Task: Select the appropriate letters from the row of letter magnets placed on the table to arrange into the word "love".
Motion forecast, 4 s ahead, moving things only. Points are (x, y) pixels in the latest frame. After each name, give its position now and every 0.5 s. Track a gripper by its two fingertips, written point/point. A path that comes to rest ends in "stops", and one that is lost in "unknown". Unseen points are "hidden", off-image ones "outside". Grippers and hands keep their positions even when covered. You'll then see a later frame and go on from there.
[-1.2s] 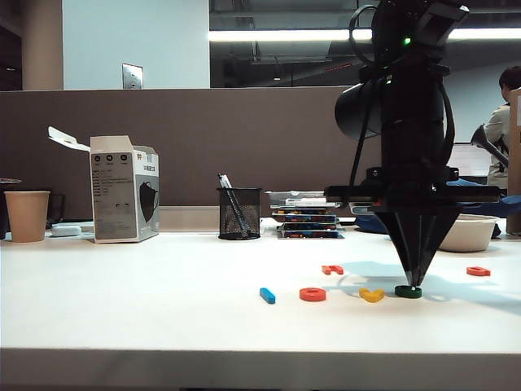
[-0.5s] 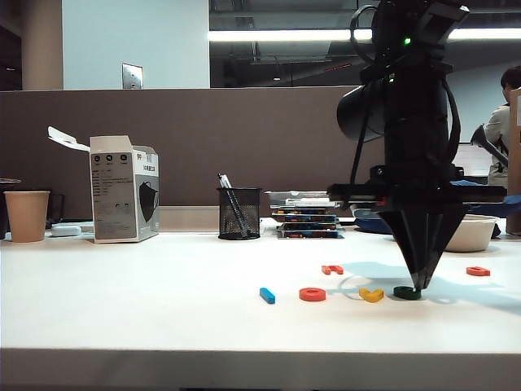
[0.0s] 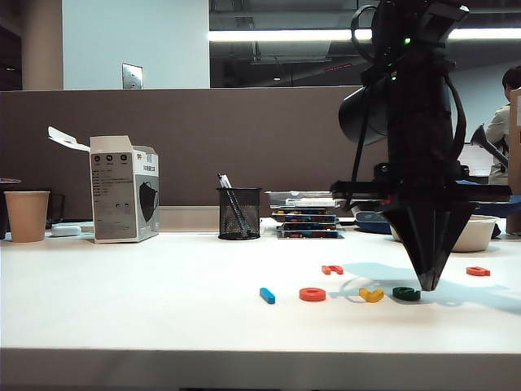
robot's right gripper: (428, 288)/(431, 288) (455, 206)/(458, 206) outside outside outside outside outside outside outside

